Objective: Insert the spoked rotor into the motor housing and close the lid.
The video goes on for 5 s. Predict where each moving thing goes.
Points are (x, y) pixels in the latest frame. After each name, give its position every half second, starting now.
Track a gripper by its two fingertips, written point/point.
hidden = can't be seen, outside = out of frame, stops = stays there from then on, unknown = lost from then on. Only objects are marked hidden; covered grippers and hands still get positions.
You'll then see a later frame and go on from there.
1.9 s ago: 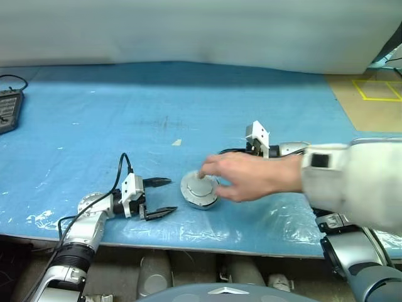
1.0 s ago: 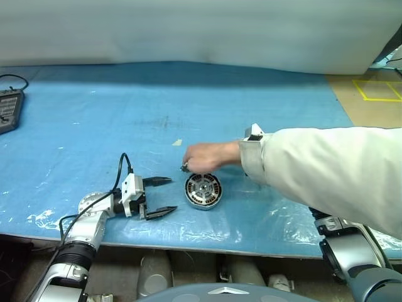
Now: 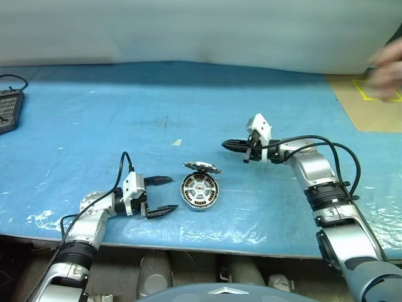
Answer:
round silver motor lid: (202, 167) (201, 176) (200, 184) stops
right gripper: (222, 143)/(222, 145) (210, 159)/(210, 161) (199, 175)/(199, 177) (191, 185)/(192, 187) (192, 184)/(193, 188) (192, 179)/(194, 192) (193, 173)/(195, 196) stops

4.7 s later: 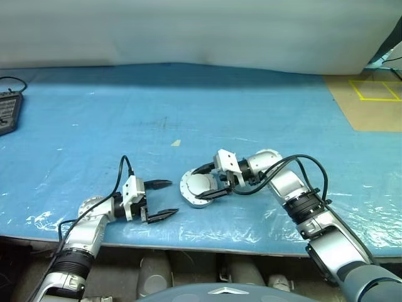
round silver motor housing: (199, 189) (199, 189) (199, 189) (200, 189) (201, 188) (202, 187) (202, 187) (202, 187) (202, 174) (202, 159) (200, 142)
round silver motor lid: (199, 187) (199, 187) (199, 187) (200, 186) (201, 185) (202, 185) (202, 185) (202, 185) (202, 173) (202, 158) (200, 141)
left gripper: (173, 182)/(179, 209) (178, 181)/(181, 196) (182, 179)/(183, 184) (186, 184)/(186, 186) (188, 186)/(188, 188) (188, 188)/(188, 189) (188, 188)/(188, 190) (187, 188)/(187, 190) (181, 174)/(184, 177) (174, 156)/(180, 161) (177, 144)/(184, 150)
right gripper: (191, 174)/(195, 197) (191, 174)/(195, 197) (191, 174)/(195, 198) (198, 168)/(201, 192) (210, 159)/(210, 183) (221, 161)/(219, 180) (216, 173)/(216, 184) (211, 184)/(214, 188) (213, 169)/(215, 174) (213, 151)/(215, 158) (212, 133)/(214, 141)

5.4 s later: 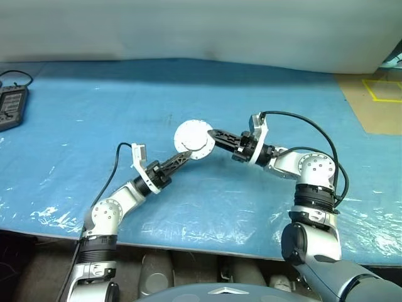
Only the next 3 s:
round silver motor housing: (195, 141) (188, 154) (187, 155) (152, 125) (138, 121) (133, 123) (134, 123)
round silver motor lid: (195, 139) (188, 152) (187, 153) (152, 123) (138, 120) (132, 120) (133, 120)
left gripper: (192, 151)/(188, 157) (199, 145)/(193, 155) (195, 145)/(192, 155) (156, 113)/(154, 124) (141, 110)/(140, 122) (122, 107)/(124, 123) (122, 102)/(143, 103)
right gripper: (207, 131)/(209, 141) (200, 143)/(203, 152) (202, 132)/(205, 141) (211, 127)/(214, 133) (210, 126)/(214, 132) (210, 128)/(214, 133) (231, 121)/(217, 127)

